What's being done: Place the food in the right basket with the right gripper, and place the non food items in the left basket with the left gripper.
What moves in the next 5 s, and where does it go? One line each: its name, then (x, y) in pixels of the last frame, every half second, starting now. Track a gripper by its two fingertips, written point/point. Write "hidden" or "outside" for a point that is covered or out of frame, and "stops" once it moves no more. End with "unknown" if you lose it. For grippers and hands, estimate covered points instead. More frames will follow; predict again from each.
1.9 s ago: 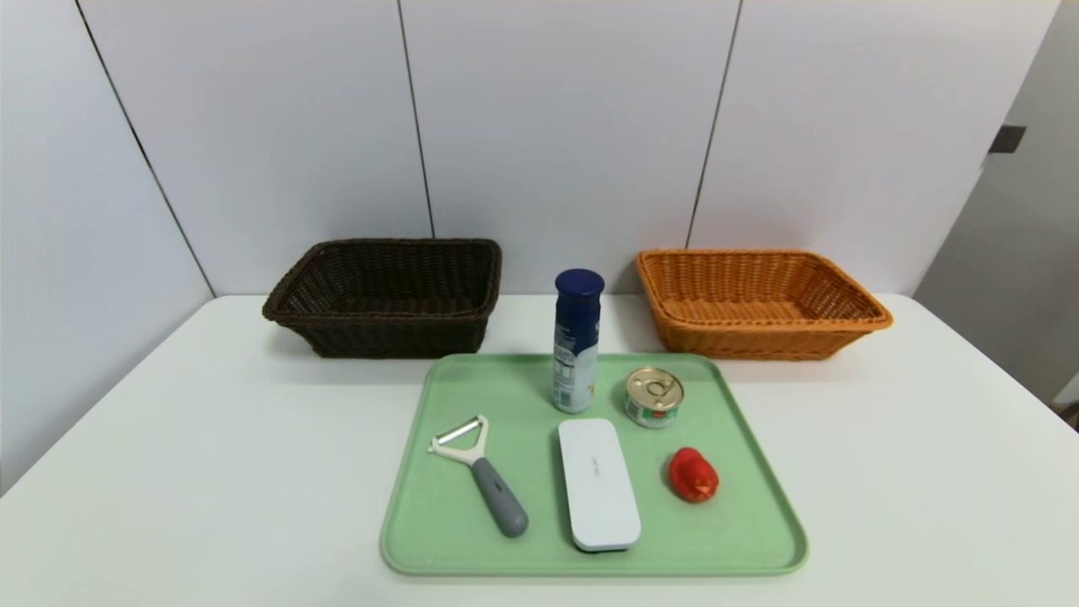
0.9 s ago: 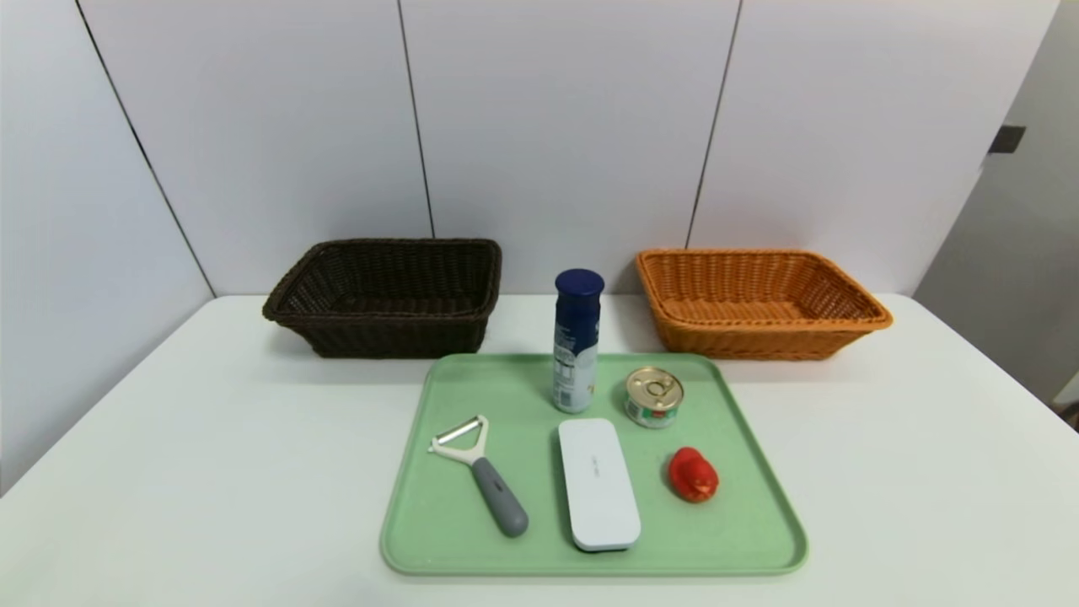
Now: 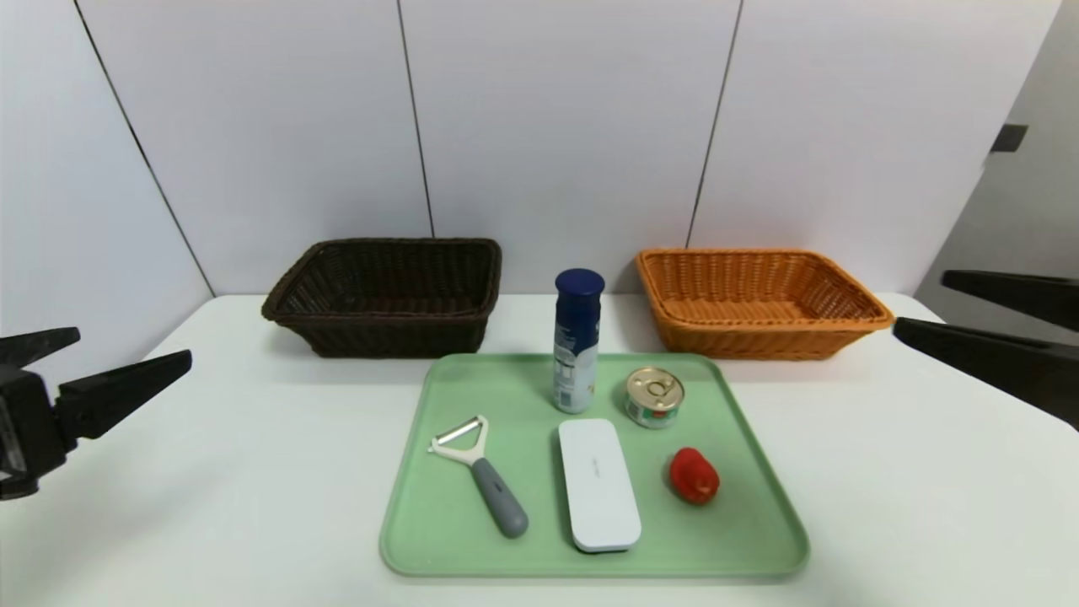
blue and white bottle: (577, 341) (577, 341) (577, 341) (577, 341) (577, 341) (577, 341) (581, 338) (596, 322) (649, 255) (703, 188) (742, 148)
robot's left gripper: (59, 343)/(171, 361) (151, 332)/(257, 334) (231, 333)/(327, 341) (273, 325)/(364, 338) (314, 326)/(399, 337) (320, 328)/(404, 337) (323, 329)/(407, 338) (325, 336)/(409, 345) (326, 339)/(410, 347) (329, 331)/(413, 338) (336, 325)/(421, 332)
robot's right gripper: (924, 338)/(972, 289) (683, 377)/(746, 328) (610, 381)/(684, 342) (567, 369)/(638, 337) (544, 368)/(613, 340) (532, 348)/(600, 326) (543, 338)/(603, 321) (557, 329)/(588, 321) (557, 322)/(589, 313) (594, 205)/(631, 202) (722, 140)/(756, 143)

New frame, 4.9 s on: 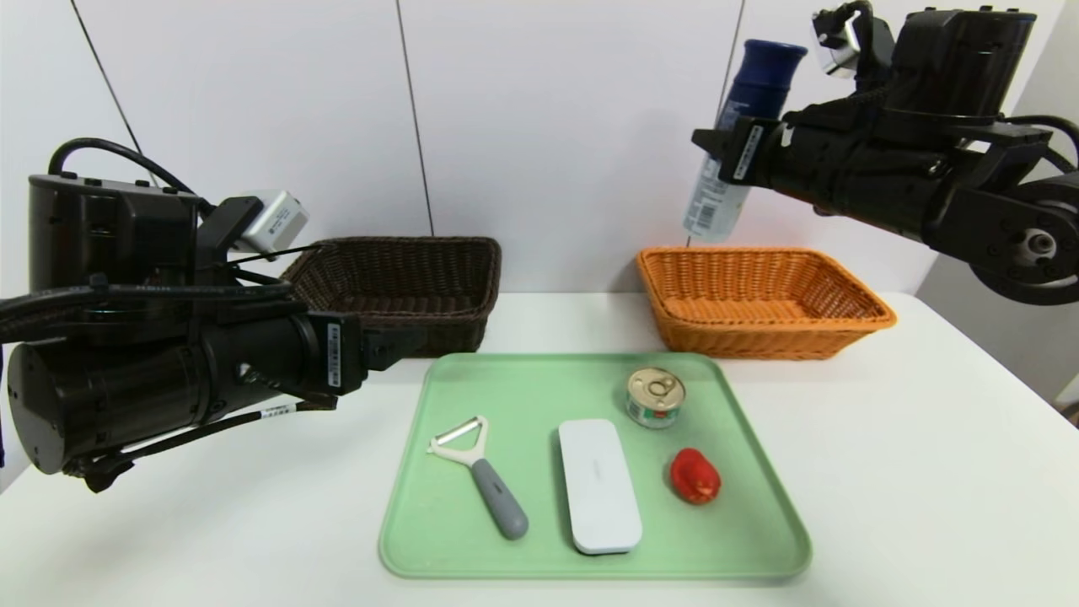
blue and white bottle: (742, 138) (743, 176) (745, 214) (728, 231) (710, 245) (696, 258) stops
robot's left gripper: (335, 326)/(420, 334) (344, 327)/(427, 335) (350, 330)/(433, 340) (360, 336)/(443, 347) (361, 338)/(444, 349) (362, 339)/(444, 350) (359, 338)/(442, 350) (360, 333)/(443, 342) (357, 334)/(441, 342) (351, 339)/(436, 348) (349, 353)/(435, 362)
robot's right gripper: (695, 137)/(730, 140) (747, 174)/(777, 178) (726, 208)/(754, 211) (702, 230)/(728, 232) (687, 240)/(715, 240) (674, 245)/(719, 245) (666, 206)/(722, 206) (695, 150)/(768, 153) (698, 161)/(783, 170) (675, 258)/(761, 279) (662, 327)/(750, 345)

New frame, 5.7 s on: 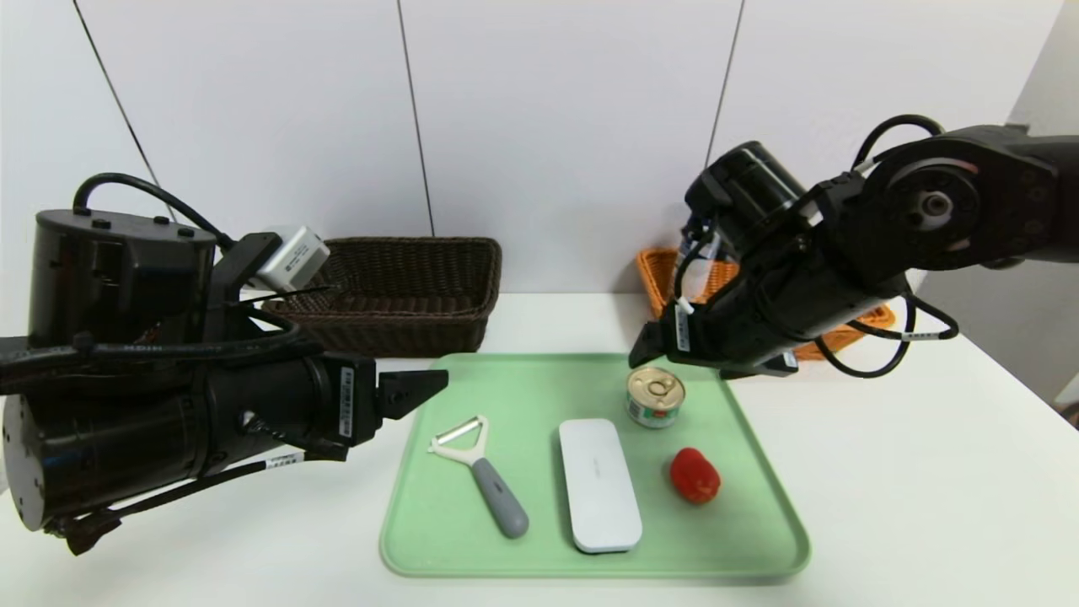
small tin can: (654, 396) (654, 396) (654, 396) (654, 396) (654, 396) (653, 380) (658, 360) (668, 361) stops
robot's left gripper: (357, 364)/(443, 376) (362, 360)/(449, 371) (363, 355)/(450, 365) (364, 354)/(451, 364) (366, 354)/(453, 365) (370, 354)/(456, 364) (376, 351)/(461, 361) (377, 350)/(462, 360) (376, 352)/(462, 362) stops
robot's right gripper: (641, 365)/(727, 374) (622, 377)/(704, 382) (618, 391)/(697, 391) (618, 401)/(695, 399) (629, 401)/(683, 400) (632, 393)/(675, 392) (649, 369)/(652, 369) (649, 366)/(651, 366) (647, 367)/(649, 367) (638, 360)/(652, 360) (617, 351)/(675, 355)

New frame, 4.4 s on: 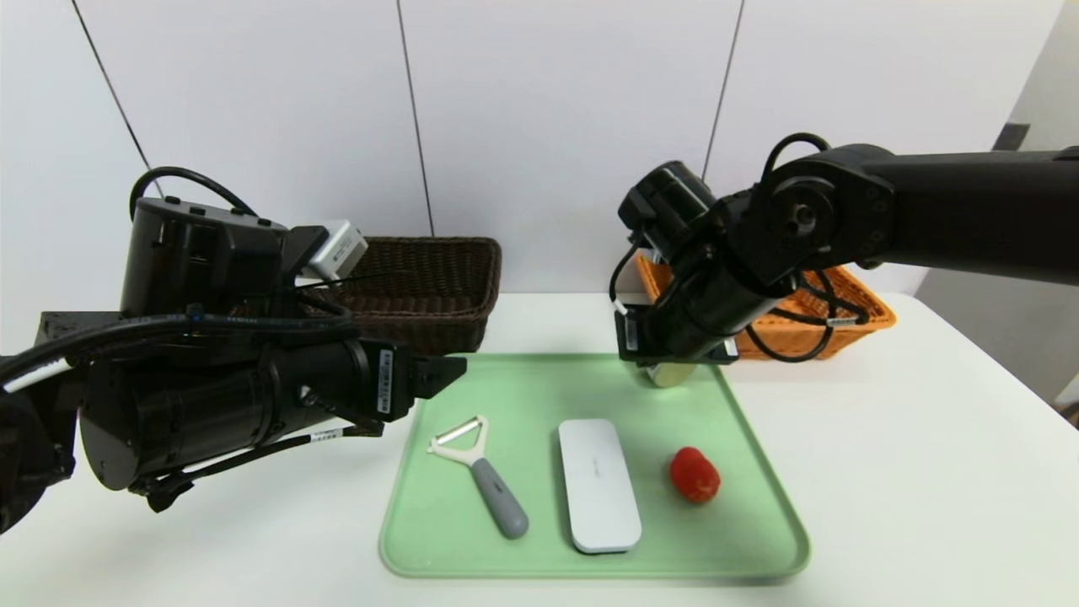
robot's left gripper: (375, 352)/(461, 362) (372, 358)/(458, 368) (371, 357)/(457, 368) (371, 360)/(457, 371) (368, 359)/(454, 369) (367, 363)/(453, 375) (366, 367)/(452, 379) (366, 370)/(452, 382) stops
robot's right gripper: (644, 362)/(648, 362) (619, 353)/(671, 355) (617, 349)/(691, 361) (618, 324)/(698, 357) (626, 314)/(703, 360) (621, 318)/(692, 368) (634, 318)/(699, 370) (636, 324)/(698, 376) (638, 328)/(700, 380) (640, 331)/(702, 382) (659, 346)/(683, 365)

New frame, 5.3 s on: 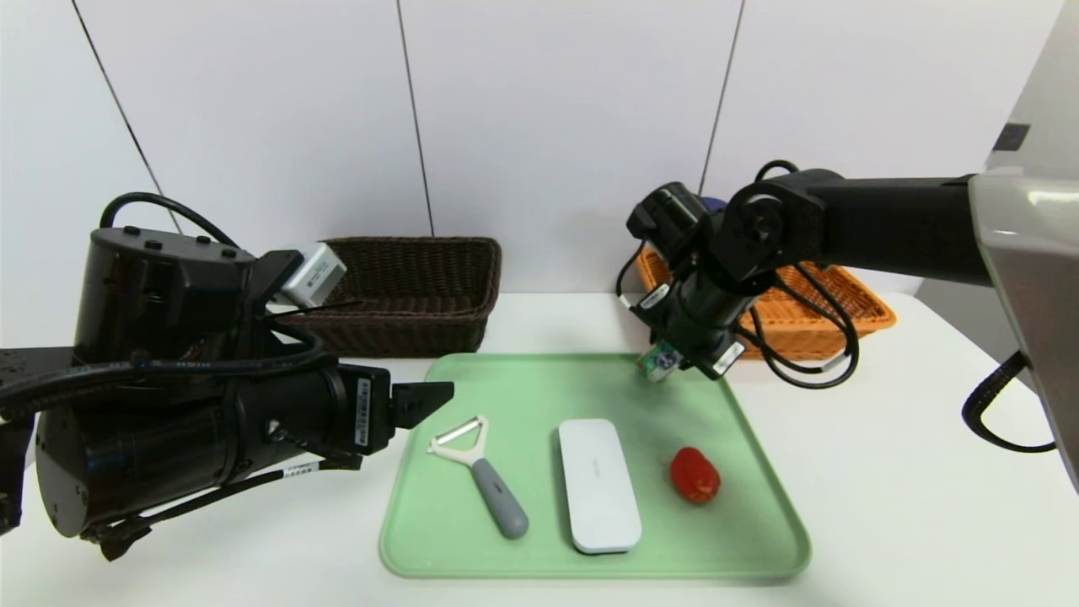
small tin can: (663, 357) (649, 359) (614, 357) (667, 313) (757, 271) (795, 259) (783, 266) (767, 280) (754, 293) stops
robot's left gripper: (361, 377)/(448, 387) (356, 373)/(444, 384) (344, 381)/(433, 394) (344, 376)/(433, 388) (345, 374)/(434, 386) (348, 372)/(437, 384) (353, 355)/(441, 363) (352, 347)/(439, 352) (352, 348)/(439, 353) (353, 341)/(440, 345) (357, 339)/(443, 342)
robot's right gripper: (661, 344)/(683, 362) (642, 356)/(665, 374) (610, 343)/(640, 360) (665, 301)/(697, 308) (755, 263)/(787, 270) (804, 256)/(834, 266) (782, 257)/(805, 268) (767, 276)/(788, 287) (756, 277)/(793, 295) (759, 271)/(816, 293) (778, 225)/(847, 252)

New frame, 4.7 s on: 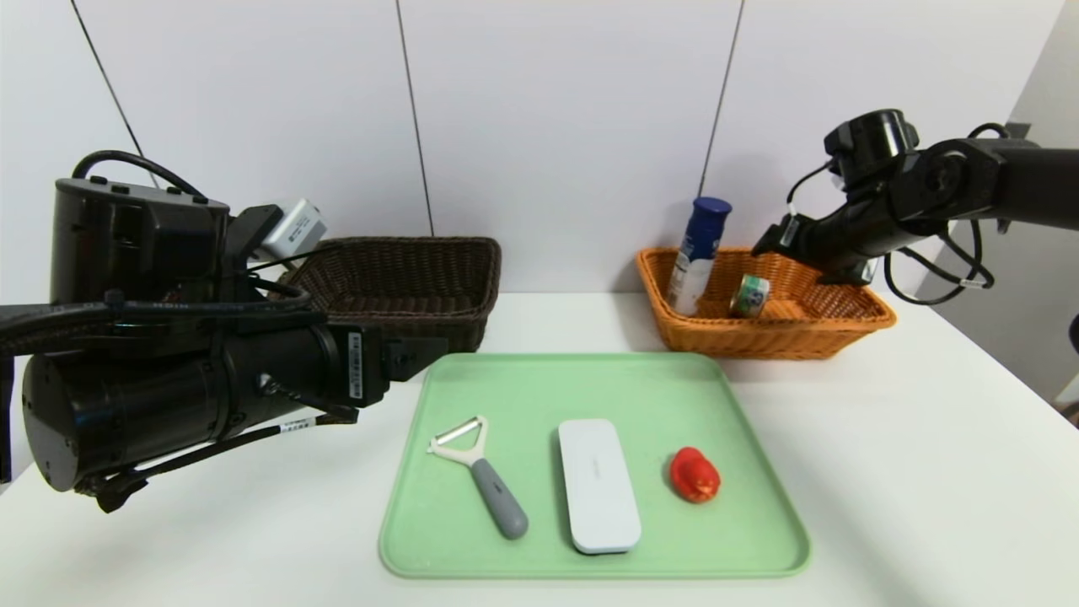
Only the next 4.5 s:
robot's left gripper: (354, 339)/(441, 343) (357, 335)/(444, 338) (336, 352)/(426, 356) (302, 341)/(397, 343) (289, 355)/(389, 365) (356, 337)/(464, 338) (460, 362)/(572, 368) (495, 387)/(607, 402) (510, 404)/(621, 422) (520, 424)/(630, 429)
robot's right gripper: (764, 254)/(825, 278) (788, 205)/(859, 237) (780, 135)/(849, 188) (791, 135)/(887, 185) (811, 249)/(932, 243) (872, 373)/(1008, 361) (874, 383)/(992, 351) (841, 306)/(948, 278) (945, 344)/(1067, 321) (997, 401)/outside

